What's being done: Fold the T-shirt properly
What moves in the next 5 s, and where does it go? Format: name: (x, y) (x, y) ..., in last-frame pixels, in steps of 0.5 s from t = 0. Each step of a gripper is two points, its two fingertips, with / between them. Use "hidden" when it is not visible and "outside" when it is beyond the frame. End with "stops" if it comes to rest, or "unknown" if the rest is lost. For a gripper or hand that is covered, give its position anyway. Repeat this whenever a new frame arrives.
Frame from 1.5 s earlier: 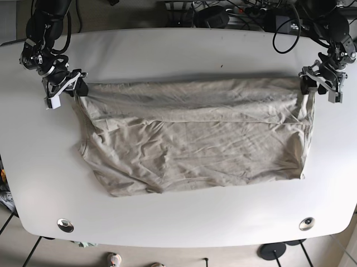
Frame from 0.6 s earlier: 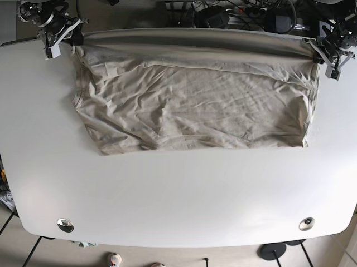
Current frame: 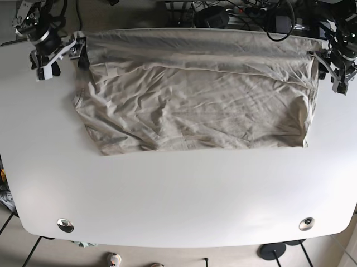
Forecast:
beige T-shirt: (194, 90) (194, 90) (194, 90) (194, 90) (194, 90) (194, 90) (195, 89) (197, 75) (198, 70) (197, 68) (196, 66)
robot's left gripper: (331, 86)/(321, 83) (321, 121)/(310, 118) (322, 122)/(311, 120) (328, 133)/(316, 133) (316, 139)/(298, 147) (312, 140)/(311, 140) (312, 146)/(312, 146) (332, 109)/(332, 109) (334, 75)/(334, 75) (336, 70)/(328, 69) (325, 90)/(312, 88)
robot's right gripper: (84, 73)/(58, 77) (93, 146)/(71, 146) (113, 149)/(93, 149) (109, 144)/(107, 144) (109, 143)/(107, 143) (108, 144)/(107, 144) (97, 149)/(95, 150) (91, 117)/(89, 118) (88, 76)/(86, 76) (98, 65)/(80, 68) (119, 99)/(93, 105)

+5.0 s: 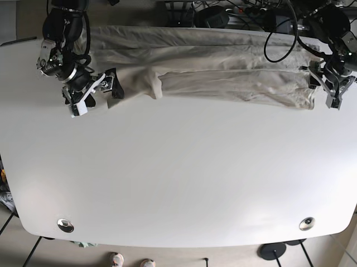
beige T-shirt: (196, 66) (196, 65) (195, 65) (194, 65) (193, 76) (191, 87) (187, 103) (187, 105) stops
robot's left gripper: (325, 90)/(312, 88) (316, 87)/(304, 85) (309, 89)/(298, 87) (310, 89)/(299, 88) (322, 95)/(310, 94) (302, 74)/(291, 72) (297, 101)/(287, 101) (297, 103)/(287, 103) (297, 103)/(287, 103) (315, 108)/(302, 107) (324, 105)/(309, 109)
robot's right gripper: (119, 99)/(93, 105) (122, 101)/(117, 102) (116, 88)/(114, 88) (91, 70)/(88, 70) (130, 58)/(108, 67) (118, 58)/(106, 62) (112, 107)/(101, 109) (111, 122)/(83, 135) (117, 108)/(104, 112) stops

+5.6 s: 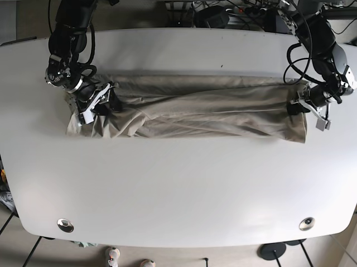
beige T-shirt: (187, 107) (176, 106) (159, 106) (155, 106) (154, 105) (153, 105) (155, 105) (156, 105) (163, 106) (175, 107) (184, 108)
robot's left gripper: (294, 109)/(291, 109) (278, 117)/(278, 117) (201, 118)/(201, 118) (186, 118)/(175, 112) (192, 125)/(182, 117) (218, 112)/(218, 112) (219, 108)/(219, 108) (224, 109)/(224, 108) (224, 109)/(224, 108) (224, 108)/(224, 108) (217, 109)/(217, 108)
robot's right gripper: (117, 110)/(105, 113) (117, 110)/(105, 113) (117, 110)/(105, 113) (117, 110)/(105, 113) (117, 110)/(105, 113) (98, 124)/(69, 129) (70, 111)/(53, 104) (90, 114)/(74, 108) (82, 113)/(81, 113) (89, 121)/(87, 121) (177, 124)/(175, 125)

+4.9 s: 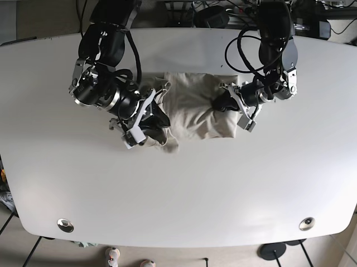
beige T-shirt: (184, 108) (185, 108) (187, 108) (186, 108) (186, 107) (186, 107) (186, 106) (186, 106) (188, 106) (192, 109) (193, 117)
robot's left gripper: (219, 108)/(219, 108) (213, 108)/(212, 108) (213, 109)/(213, 109) (233, 129)/(233, 129) (297, 121)/(296, 121) (296, 117)/(296, 117) (261, 122)/(256, 118) (199, 126)/(193, 121) (221, 111)/(215, 107) (218, 98)/(212, 92) (224, 82)/(222, 81)
robot's right gripper: (163, 126)/(161, 127) (216, 120)/(214, 121) (218, 125)/(214, 128) (213, 118)/(187, 138) (223, 91)/(210, 104) (232, 92)/(231, 93) (224, 120)/(206, 133) (164, 140)/(158, 141) (145, 138)/(140, 138) (153, 154)/(147, 155) (161, 148)/(155, 151)

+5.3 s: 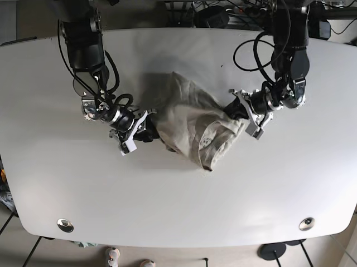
beige T-shirt: (193, 122) (195, 126) (197, 127) (198, 129) (251, 124) (331, 103) (354, 96) hidden hidden hidden hidden
robot's left gripper: (230, 116)/(229, 115) (229, 151)/(227, 150) (237, 175)/(223, 172) (211, 136)/(193, 132) (273, 122)/(259, 115) (353, 95)/(341, 90) outside/(344, 110) (283, 130)/(268, 127) (256, 99)/(240, 96) (253, 62)/(237, 58) (254, 62)/(238, 58)
robot's right gripper: (155, 135)/(149, 137) (166, 107)/(160, 110) (145, 119)/(139, 122) (138, 120)/(132, 123) (138, 120)/(131, 123) (138, 120)/(132, 123) (136, 123)/(129, 127) (119, 120)/(112, 123) (108, 104)/(100, 106) (110, 67)/(103, 70) (111, 72)/(104, 75)

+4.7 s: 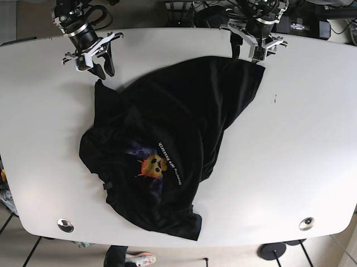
robot's left gripper: (253, 58)/(237, 54) (255, 69)/(239, 65) (256, 81)/(240, 77) (258, 80)/(242, 76) (258, 80)/(242, 76) (260, 81)/(243, 76) (282, 78)/(256, 75) (289, 57)/(267, 53) (269, 60)/(249, 57) (252, 69)/(240, 68) (253, 75)/(253, 75)
robot's right gripper: (111, 74)/(103, 77) (110, 81)/(103, 84) (108, 128)/(93, 133) (94, 157)/(73, 154) (85, 159)/(70, 149) (104, 162)/(89, 153) (95, 158)/(94, 157) (95, 157)/(94, 157) (94, 156)/(93, 156) (93, 155)/(91, 155) (90, 154)/(89, 153)

